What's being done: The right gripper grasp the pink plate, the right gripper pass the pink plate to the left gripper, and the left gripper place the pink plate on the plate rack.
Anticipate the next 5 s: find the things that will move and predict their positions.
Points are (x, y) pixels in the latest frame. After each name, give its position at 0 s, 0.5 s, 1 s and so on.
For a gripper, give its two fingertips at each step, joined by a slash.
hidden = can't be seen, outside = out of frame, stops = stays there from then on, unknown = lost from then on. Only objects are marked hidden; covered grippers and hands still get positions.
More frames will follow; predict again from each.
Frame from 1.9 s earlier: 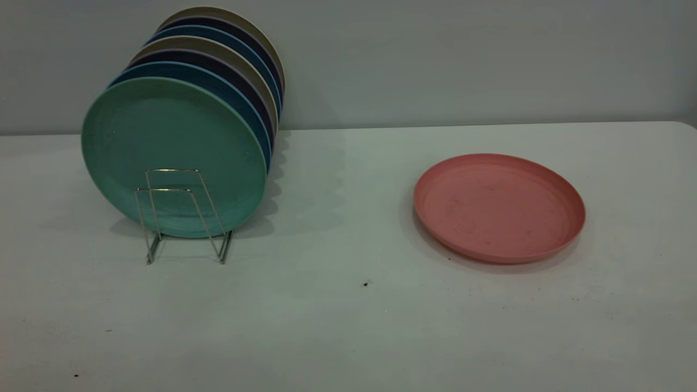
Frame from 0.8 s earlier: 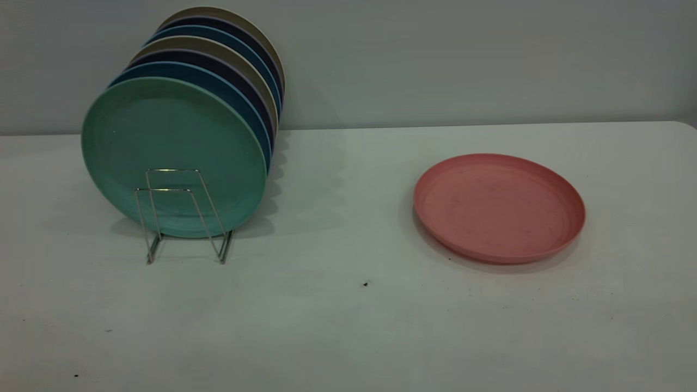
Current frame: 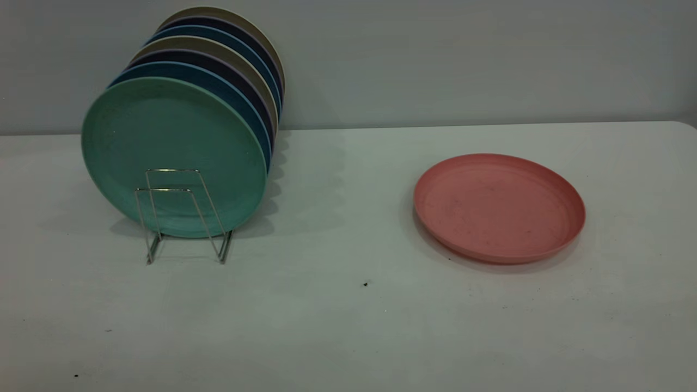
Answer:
pink plate: (499, 208) (499, 208) (499, 208) (499, 208) (499, 208) (499, 208) (496, 210) (473, 215) (426, 208) (394, 199) (377, 187)
robot's left gripper: outside outside outside (143, 99)/(185, 99) (254, 172)/(294, 175) (254, 171)/(295, 174) (254, 171)/(295, 174) (268, 173)/(310, 171) (305, 182)/(346, 176) (341, 184)/(350, 183) (346, 187)/(351, 186)
robot's right gripper: outside outside outside (595, 137)/(631, 148) (564, 197)/(593, 211) (557, 217)/(582, 236) (553, 217)/(570, 232) (542, 222)/(543, 222) (486, 210)/(487, 211) (477, 206)/(477, 207) (476, 184)/(484, 191)

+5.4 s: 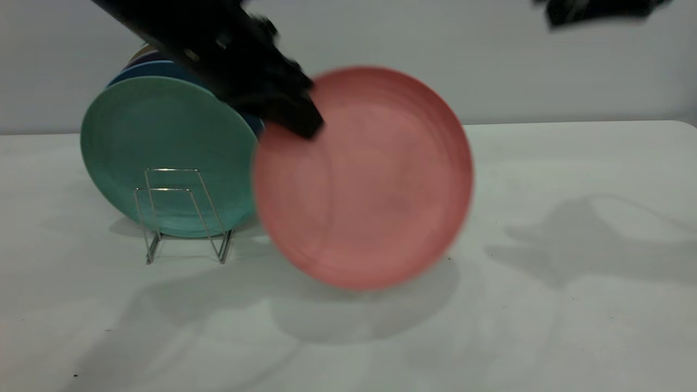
pink plate: (363, 177) (248, 114) (190, 90) (137, 70) (126, 82) (125, 103) (133, 133) (140, 164) (151, 177) (160, 170) (162, 178)
robot's left gripper: (312, 127)/(316, 128) (169, 17)/(170, 22) outside outside (113, 4)/(112, 10) (117, 16)/(116, 22) (117, 43)/(116, 49) (131, 94)/(129, 100) (150, 100)/(148, 124) (136, 48)/(134, 78) (118, 19)/(121, 48)
robot's right gripper: outside/(547, 16) outside outside outside outside outside outside stops

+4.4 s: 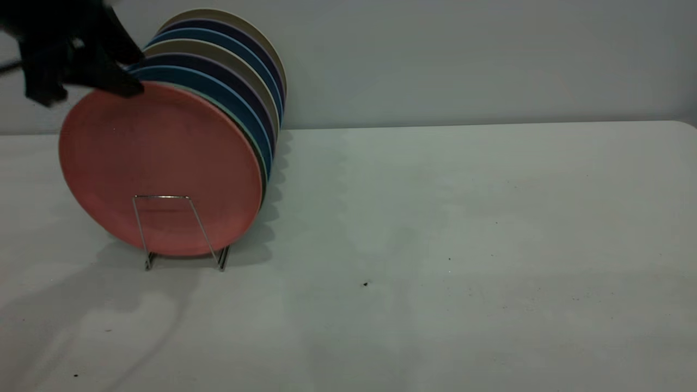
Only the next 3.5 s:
pink plate: (160, 169) (162, 177) (163, 183) stops
robot's left gripper: (139, 57)/(137, 87) (123, 32)/(125, 61) outside outside outside outside outside outside

